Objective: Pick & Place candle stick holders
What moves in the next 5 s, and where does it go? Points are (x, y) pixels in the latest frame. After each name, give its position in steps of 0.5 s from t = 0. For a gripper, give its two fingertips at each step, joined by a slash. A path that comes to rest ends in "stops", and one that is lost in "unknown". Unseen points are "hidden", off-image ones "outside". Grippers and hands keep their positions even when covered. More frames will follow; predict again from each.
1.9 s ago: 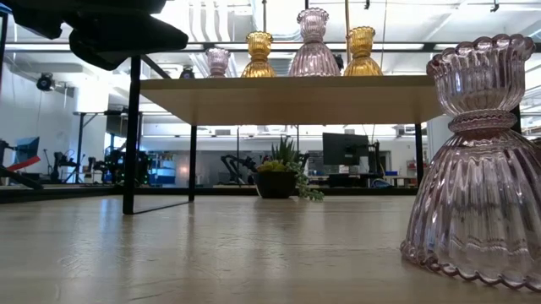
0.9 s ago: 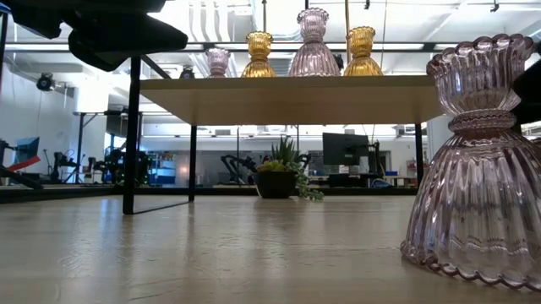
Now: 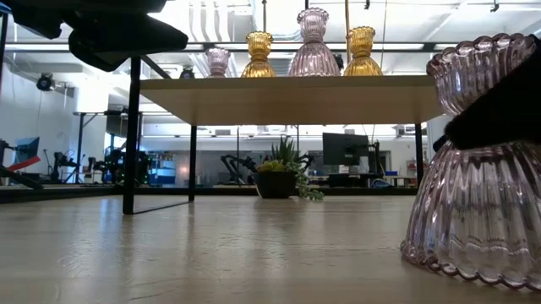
pink ribbed glass candlestick holder: (485, 167) (468, 144) (455, 98) (441, 53) (427, 23) (412, 53) (406, 67) (403, 72) (400, 72) stops
robot's right gripper: (444, 134)/(434, 148) (416, 114)/(414, 124) outside outside (409, 18)/(412, 25) (395, 48)/(399, 53) (390, 65)/(393, 70) (387, 70)/(391, 74) (383, 68)/(386, 73) stops

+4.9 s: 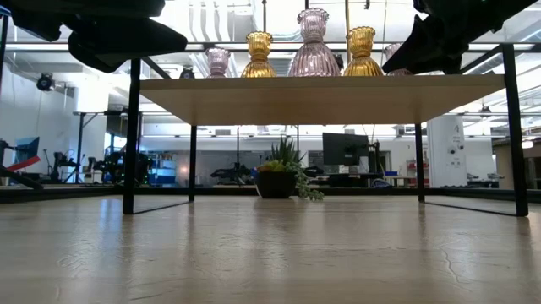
robot's right gripper: (383, 71)/(386, 76) (381, 67)/(386, 75) (379, 64)/(386, 75) (379, 62)/(386, 74) (379, 56)/(387, 73) (376, 40)/(384, 61) (381, 2)/(385, 30) outside outside outside outside

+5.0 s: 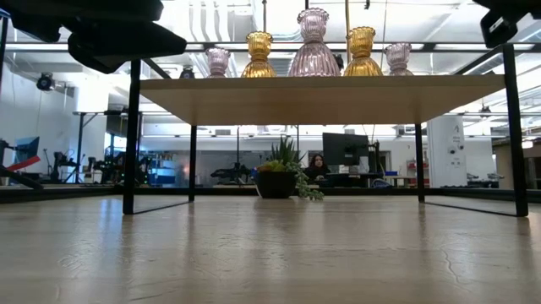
robot's right gripper: outside (454, 5)/(454, 5) outside (435, 2)/(435, 2) (429, 24)/(429, 24) (443, 34)/(443, 34) (443, 36)/(443, 36) (447, 46)/(447, 46) (445, 47)/(445, 47) (441, 49)/(441, 49) (436, 59)/(436, 59)

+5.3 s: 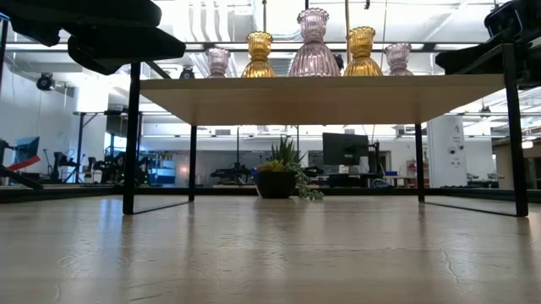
robot's left gripper: (185, 20)/outside (185, 20)/outside (185, 20)/outside outside outside outside outside (134, 29)/(113, 20) (130, 52)/(106, 43) (129, 60)/(105, 45) (129, 58)/(106, 42)

